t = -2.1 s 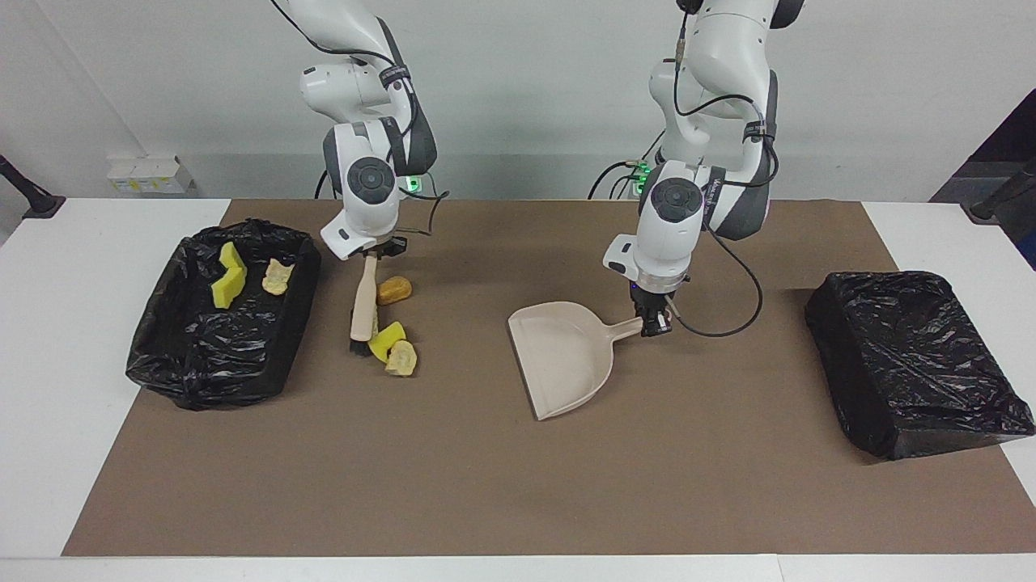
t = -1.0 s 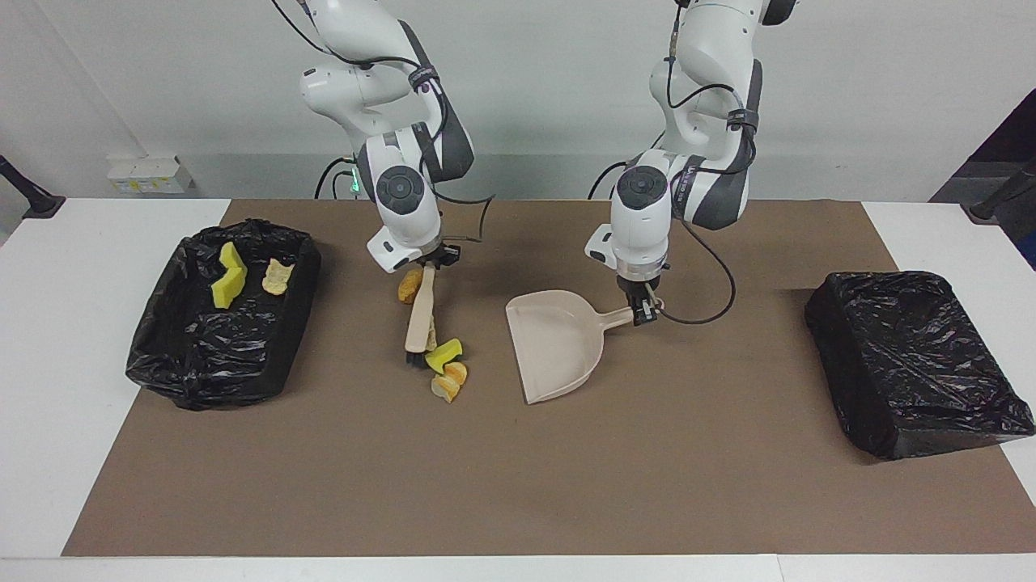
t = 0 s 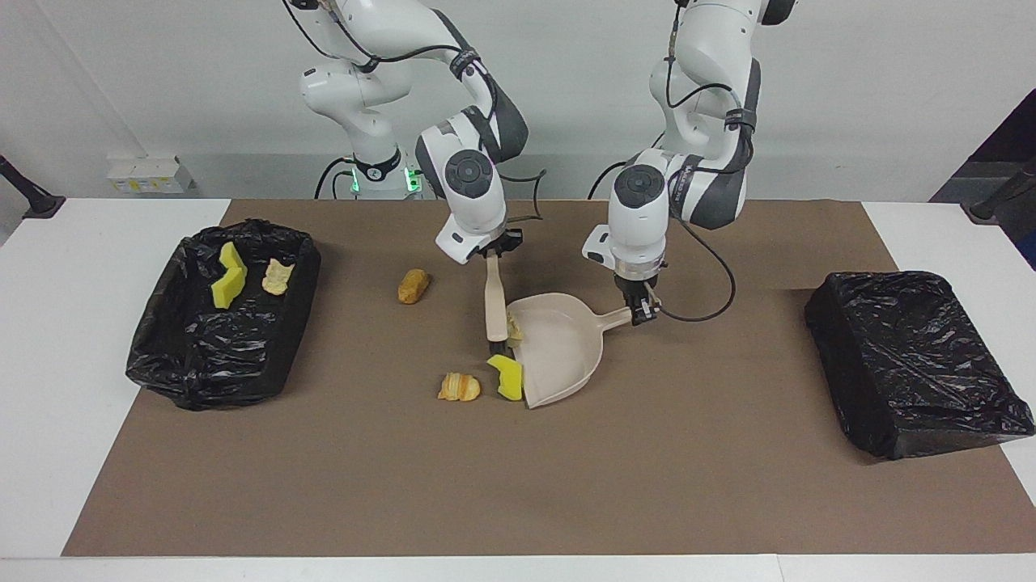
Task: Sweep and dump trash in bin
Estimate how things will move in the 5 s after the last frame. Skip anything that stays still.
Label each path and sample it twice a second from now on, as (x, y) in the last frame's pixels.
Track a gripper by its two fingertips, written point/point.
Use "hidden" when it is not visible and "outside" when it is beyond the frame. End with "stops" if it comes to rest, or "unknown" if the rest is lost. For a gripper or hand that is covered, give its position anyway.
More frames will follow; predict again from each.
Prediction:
beige hand brush: (495, 301) (429, 318) (430, 331) (464, 341) (503, 334) (514, 328) (501, 321) (442, 315) (373, 297) (383, 275) (427, 270)
beige dustpan: (560, 344) (560, 346) (560, 347) (560, 348) (560, 348) (560, 348) (560, 348) (565, 342) (572, 323) (571, 306) (571, 302)
yellow-green sponge piece: (507, 377) (498, 379) (509, 378) (532, 375) (572, 374) (578, 369) (580, 365) (584, 361) (587, 344) (585, 326) (584, 321)
striped croissant piece: (460, 386) (460, 386) (478, 382) (506, 375) (536, 375) (545, 375) (545, 373) (546, 367) (551, 348) (549, 331) (549, 327)
pale bread chunk: (510, 330) (499, 330) (495, 330) (494, 330) (507, 325) (516, 319) (520, 317) (526, 312) (536, 293) (537, 277) (536, 274)
golden-brown nugget: (413, 286) (413, 286) hidden hidden (413, 286) (413, 286) (413, 286) (413, 286) (413, 286) (416, 286) (446, 286)
robot's left gripper: (631, 312)/(637, 324) (629, 314)/(635, 326) (630, 314)/(635, 326) (630, 314)/(636, 326) (630, 314)/(637, 326) (632, 317)/(638, 328) (631, 317)/(638, 329) (636, 319)/(641, 331) (648, 300)/(652, 312) (642, 286)/(645, 298) (645, 283)/(648, 295)
robot's right gripper: (486, 256)/(498, 255) (424, 263)/(437, 261) (365, 303)/(377, 300) (438, 297)/(449, 292) (479, 289)/(490, 286) (500, 282)/(511, 278) (487, 269)/(499, 265) (421, 266)/(434, 264) (375, 239)/(387, 240) (384, 221)/(395, 222) (437, 226)/(448, 227)

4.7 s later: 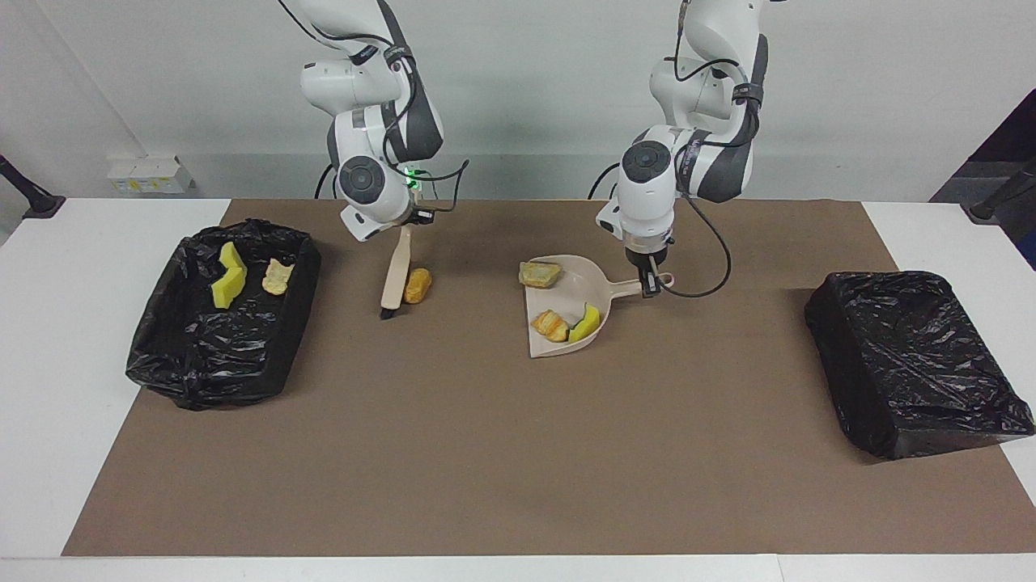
beige hand brush: (397, 268) (450, 272) (492, 273) (528, 275) (525, 270) (497, 262) (385, 286) (430, 281) (523, 264) (565, 249) (569, 247)
beige dustpan: (571, 302) (570, 302) (565, 303) (563, 305) (580, 322) (588, 327) (641, 320) (735, 306) (823, 299) (892, 297) (942, 309)
yellow-green sponge piece: (586, 322) (583, 320) (579, 322) (577, 324) (596, 340) (607, 348) (663, 344) (759, 333) (853, 326) (927, 321) (979, 330)
striped croissant piece: (550, 327) (549, 327) (546, 329) (546, 332) (560, 348) (571, 354) (623, 349) (716, 336) (809, 330) (881, 327) (930, 337)
pale bread chunk: (539, 273) (534, 275) (549, 280) (564, 285) (573, 301) (584, 304) (636, 296) (729, 283) (816, 275) (884, 272) (931, 283)
golden-brown nugget: (418, 286) (468, 286) (507, 293) (541, 300) (549, 317) (560, 320) (610, 312) (703, 296) (793, 290) (861, 289) (903, 301)
robot's left gripper: (645, 285)/(648, 297) (640, 282)/(644, 294) (633, 284)/(637, 295) (636, 288)/(639, 299) (649, 303)/(654, 315) (660, 310)/(665, 322) (718, 306)/(724, 319) (817, 295)/(825, 310) (914, 288)/(923, 303) (994, 271)/(1005, 285) outside
robot's right gripper: (404, 220)/(415, 222) (461, 226)/(472, 227) (500, 227)/(511, 229) (542, 227)/(553, 228) (534, 221)/(545, 222) (499, 211)/(511, 211) (396, 226)/(409, 228) (401, 234)/(414, 234) (526, 216)/(538, 215) (561, 202)/(572, 202) (557, 203)/(568, 202)

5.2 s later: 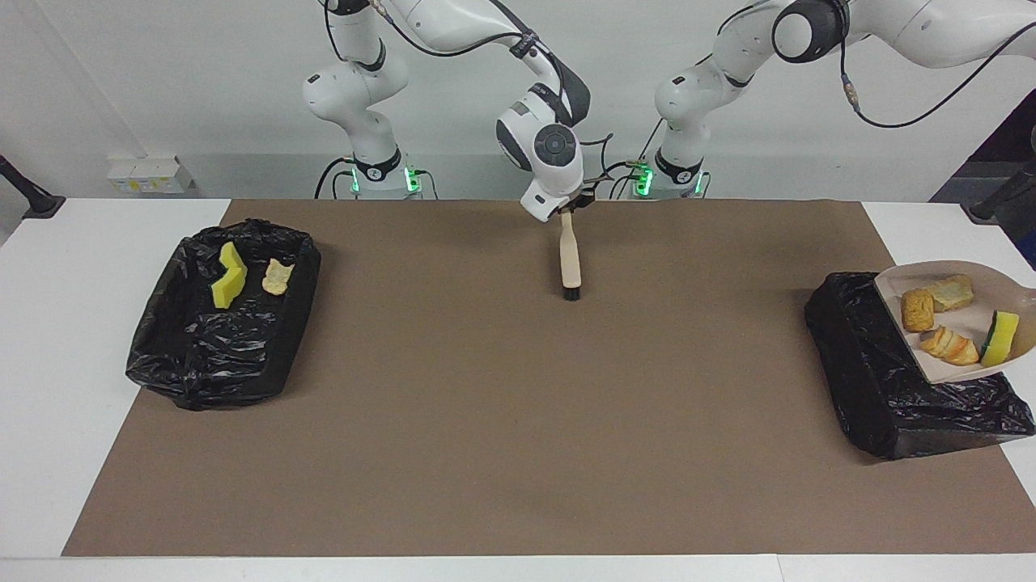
beige dustpan: (962, 318) (985, 317) (1002, 302) (999, 286) (900, 312) (796, 346) (714, 375) (640, 395) (583, 403) stops
yellow-green sponge piece: (999, 338) (982, 341) (938, 347) (952, 357) stops
striped croissant piece: (949, 346) (949, 359) (926, 373) stops
pale bread chunk: (949, 293) (932, 303) (883, 317) stops
golden-brown nugget: (918, 310) (874, 323) (859, 320) stops
robot's left gripper: outside outside outside outside (1014, 255)/(1026, 271) (883, 290)/(897, 304) (763, 299)/(780, 308) (656, 312)/(673, 317) (585, 323)/(601, 325) (578, 326)/(603, 327) (630, 317)/(677, 312)
robot's right gripper: (560, 211)/(570, 210) (561, 212)/(571, 211) (549, 203)/(584, 200) (472, 196)/(519, 193) (341, 254)/(396, 247) (255, 249)/(310, 250) (213, 241)/(266, 247) stops

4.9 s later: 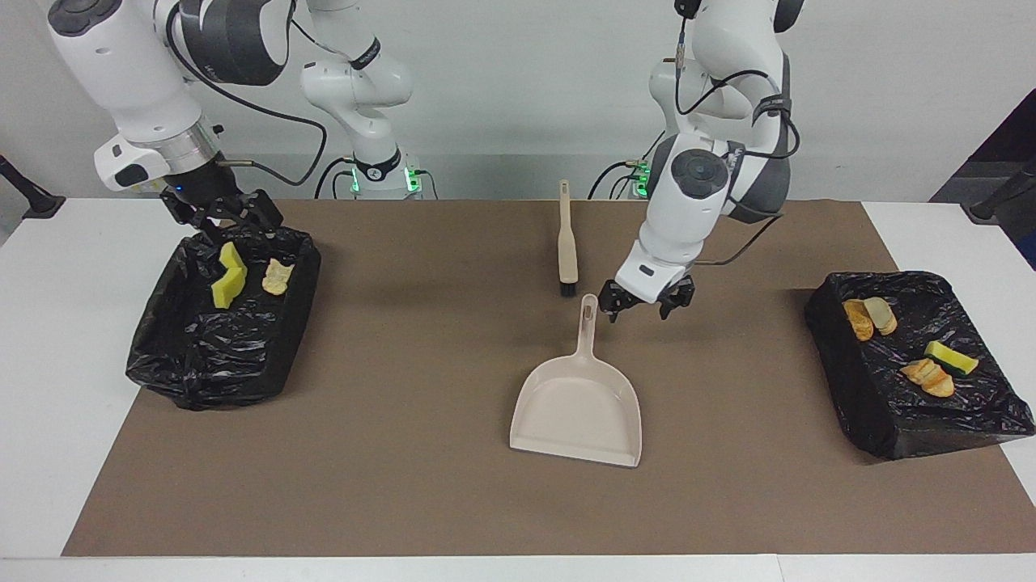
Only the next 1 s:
robot's left gripper: (618, 319)/(664, 315) (727, 273)/(779, 274) (784, 218)/(839, 224)

